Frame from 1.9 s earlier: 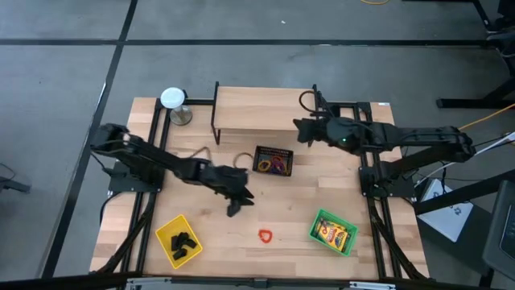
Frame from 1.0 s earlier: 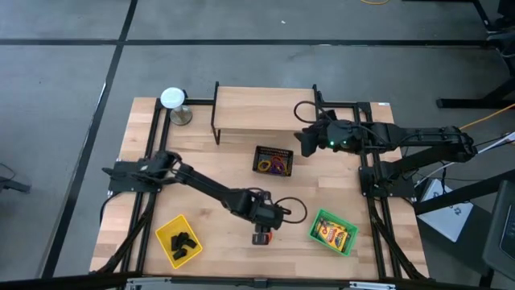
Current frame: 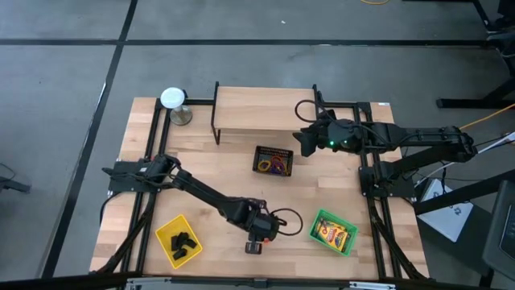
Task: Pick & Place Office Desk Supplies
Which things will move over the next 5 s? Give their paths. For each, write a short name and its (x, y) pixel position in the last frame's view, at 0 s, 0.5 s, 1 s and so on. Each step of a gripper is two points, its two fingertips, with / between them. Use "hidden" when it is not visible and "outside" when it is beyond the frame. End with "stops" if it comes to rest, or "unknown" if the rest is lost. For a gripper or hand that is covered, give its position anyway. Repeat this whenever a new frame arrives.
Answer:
red hair tie: (265, 236) (265, 236) (265, 236) (266, 232) (276, 210) (266, 181) (268, 178) (270, 171) (271, 168) (273, 168) (275, 166)
robot's left gripper: (264, 229)/(263, 236) (266, 229)/(265, 236) (264, 225)/(264, 231) (264, 229)/(264, 230) (274, 207)/(275, 208) (264, 181)/(264, 182) (266, 177)/(266, 178) (267, 169)/(267, 169) (267, 167)/(267, 167) (270, 167)/(270, 167) (273, 161)/(274, 162)
robot's right gripper: (293, 134)/(301, 130) (293, 134)/(301, 130) (293, 134)/(300, 130) (293, 134)/(301, 130) (290, 130)/(296, 123) (343, 141)/(340, 129) (363, 173)/(350, 159) (382, 180)/(370, 166) (374, 185)/(364, 172) (357, 205)/(347, 193) (346, 206)/(338, 194)

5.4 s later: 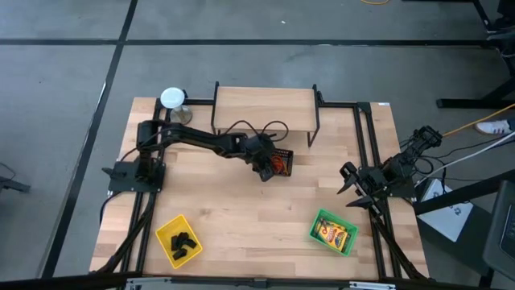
robot's left gripper: (274, 165)/(274, 165) (272, 155)/(275, 159) (273, 132)/(276, 138) (263, 134)/(265, 141) (244, 152)/(244, 161) (207, 159)/(204, 168) (187, 159)/(182, 168) (180, 161)/(175, 168) (194, 172)/(190, 178) (199, 185)/(195, 191) (200, 188)/(197, 194)

